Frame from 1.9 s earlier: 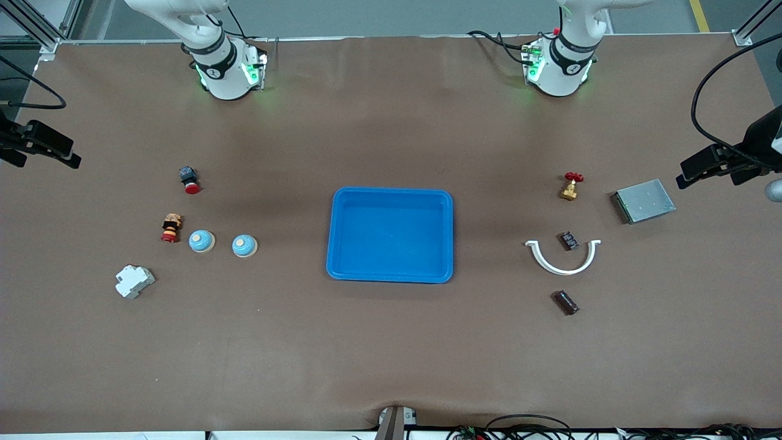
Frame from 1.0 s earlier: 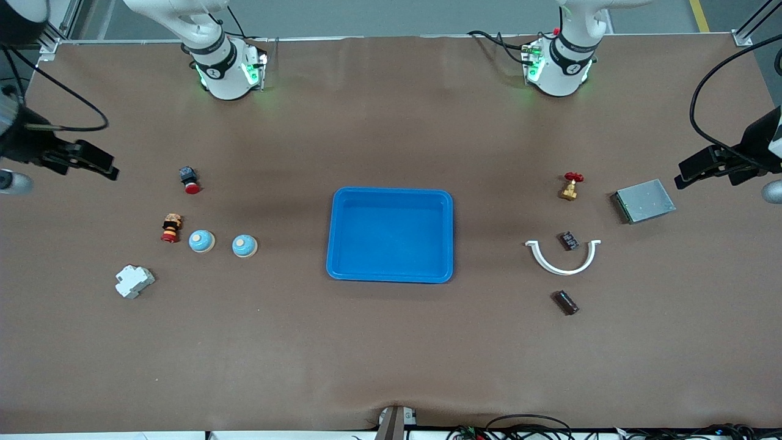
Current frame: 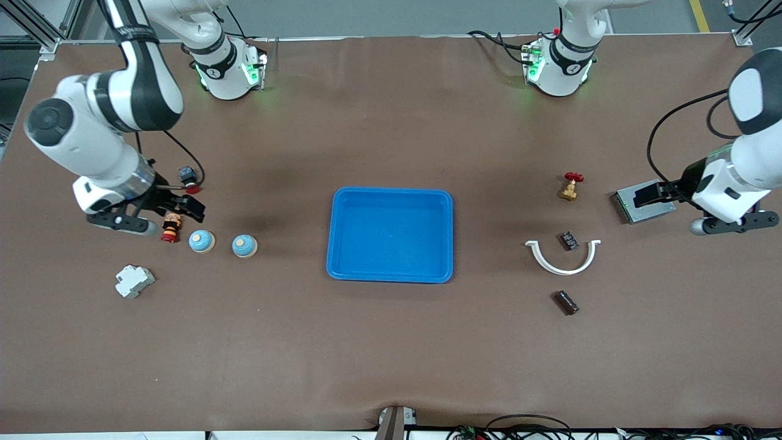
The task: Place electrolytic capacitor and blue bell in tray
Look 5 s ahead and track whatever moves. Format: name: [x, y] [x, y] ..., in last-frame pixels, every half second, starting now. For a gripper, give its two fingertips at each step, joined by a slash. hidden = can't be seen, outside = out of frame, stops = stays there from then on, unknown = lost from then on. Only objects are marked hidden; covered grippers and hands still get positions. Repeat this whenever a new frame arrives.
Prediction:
blue bell: [244, 246] [244, 246] [244, 246] [244, 246] [250, 246] [264, 243] [313, 225] [343, 212] [359, 212] [365, 216] [368, 219]
black electrolytic capacitor: [568, 241] [568, 241] [568, 241] [568, 241] [568, 241] [568, 241] [568, 241] [565, 244] [563, 248] [552, 253] [521, 251]
robot's left gripper: [636, 203]/[677, 197] [609, 205]/[645, 197] [587, 213]/[619, 203] [573, 230]/[601, 216] [566, 245]/[593, 229] [562, 247]/[587, 230] [560, 246]/[585, 229] [560, 244]/[572, 234] [561, 245]/[569, 238] [558, 248]/[567, 240] [527, 244]/[535, 234]
robot's right gripper: [167, 213]/[201, 219] [203, 236]/[234, 243] [218, 244]/[247, 251] [225, 244]/[254, 251] [235, 246]/[255, 251] [253, 241]/[273, 247] [305, 221]/[325, 230] [336, 204]/[355, 214] [352, 204]/[370, 215] [358, 213]/[376, 224] [355, 211]/[379, 227]

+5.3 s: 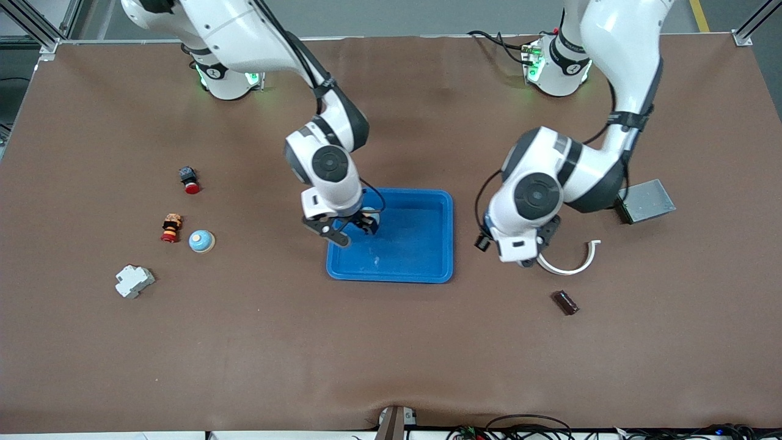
blue bell: [202, 241] hidden hidden [202, 241] [202, 241] [202, 241] [202, 241] [203, 241] [208, 242] [230, 245] [282, 249]
black electrolytic capacitor: [483, 242] [433, 223] [419, 218] [424, 218] [425, 219] [425, 219] hidden hidden [435, 215] stops
robot's left gripper: [487, 233]/[494, 223] [433, 217]/[440, 206] [422, 216]/[429, 206] [430, 216]/[436, 207] [431, 216]/[437, 207] [430, 218]/[436, 209] [426, 222]/[438, 205] [424, 230]/[444, 206] [468, 246]/[495, 225] [518, 267]/[548, 247] [549, 279]/[578, 259]
robot's right gripper: [341, 215]/[368, 230] [259, 232]/[291, 241] [203, 242]/[236, 244] [170, 246]/[202, 245] [165, 245]/[197, 244] [175, 242]/[205, 242] [182, 241]/[212, 242] [188, 240]/[218, 241] [197, 242]/[217, 242] [212, 242]/[233, 245] [276, 242]/[296, 251]

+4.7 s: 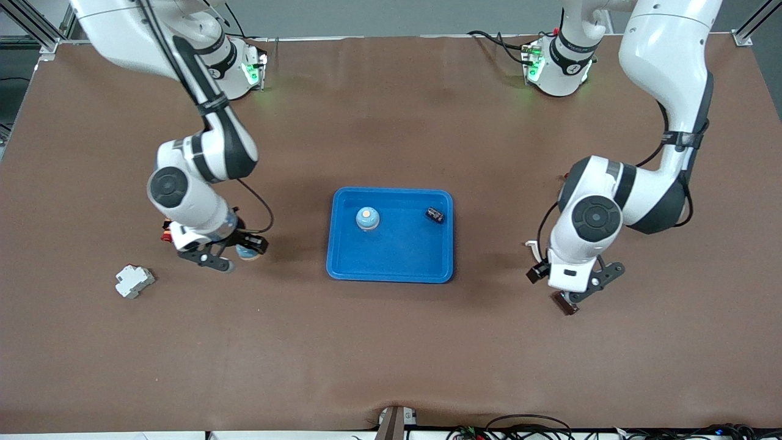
blue bell: [248, 248] [312, 251] [347, 258] [359, 258] [364, 255] stops
dark brown electrolytic capacitor: [566, 302] [566, 302] [566, 302] [566, 302] [566, 302] [566, 302] [565, 303] [559, 305] [543, 298] [527, 291] [499, 280]
robot's left gripper: [539, 273]/[569, 253] [558, 283]/[587, 265] [564, 297]/[593, 279] [559, 306]/[587, 287] [557, 311]/[580, 289] [555, 313]/[577, 291] [554, 314]/[576, 292] [561, 310]/[569, 301] [564, 313]/[572, 303] [559, 304]/[565, 293] [493, 284]/[499, 272]
robot's right gripper: [239, 244]/[260, 250] [305, 244]/[324, 255] [340, 250]/[357, 262] [353, 250]/[369, 264] [359, 248]/[374, 261] [360, 245]/[379, 261] [353, 243]/[376, 262] [322, 239]/[350, 258] [262, 239]/[294, 256] [172, 245]/[209, 254] [88, 228]/[129, 229]

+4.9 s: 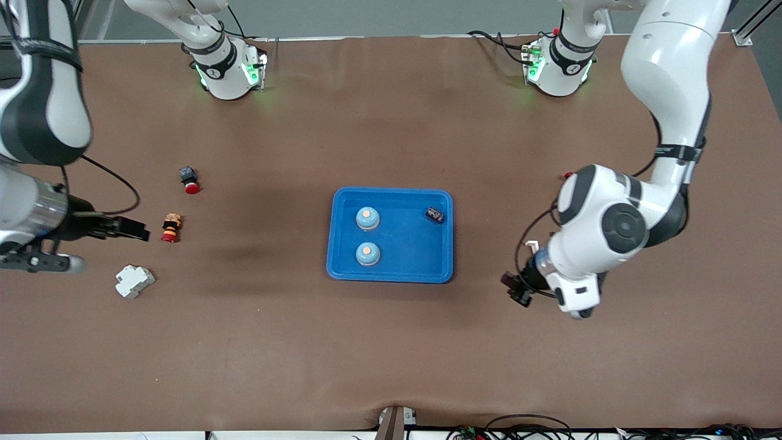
dark brown electrolytic capacitor: [514, 286] [453, 260] [441, 257] [431, 254] [429, 253] [428, 252] [427, 250] [430, 245] [432, 241] stops
robot's left gripper: [511, 291]/[517, 279] [453, 265]/[459, 254] [437, 255]/[443, 244] [432, 250]/[438, 240] [431, 249]/[437, 239] [429, 247]/[435, 237] [429, 247]/[436, 237] [425, 253]/[440, 230] [426, 260]/[444, 232] [465, 257]/[488, 229] [510, 232]/[540, 209]
robot's right gripper: [106, 235]/[146, 236] [63, 205]/[109, 205] [55, 190]/[102, 190] [54, 183]/[100, 183] [56, 183]/[102, 183] [60, 183]/[106, 183] [64, 182]/[110, 183] [62, 181]/[108, 183] [53, 174]/[100, 176] [50, 171]/[97, 173] [47, 170]/[94, 172]

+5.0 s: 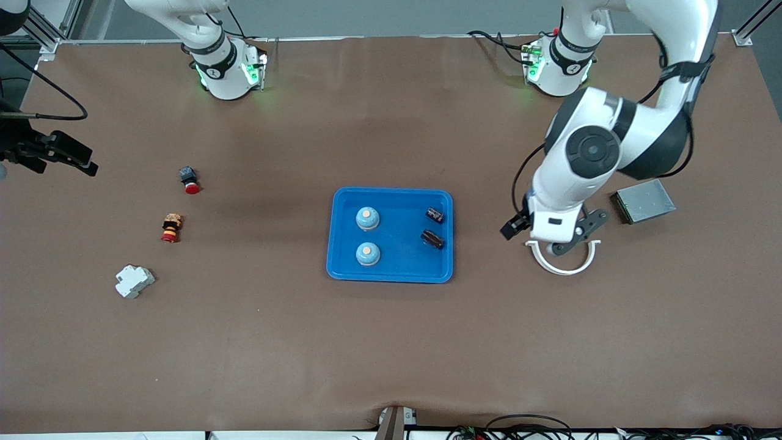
robot's left gripper: [512, 231]/[543, 208] [563, 206]/[600, 192] [601, 194]/[640, 187] [640, 201]/[684, 194] [654, 208]/[702, 202] [642, 212]/[690, 207] [646, 214]/[694, 208] [648, 213]/[696, 207] [651, 207]/[699, 201] [651, 206]/[700, 201] [660, 206]/[711, 203]

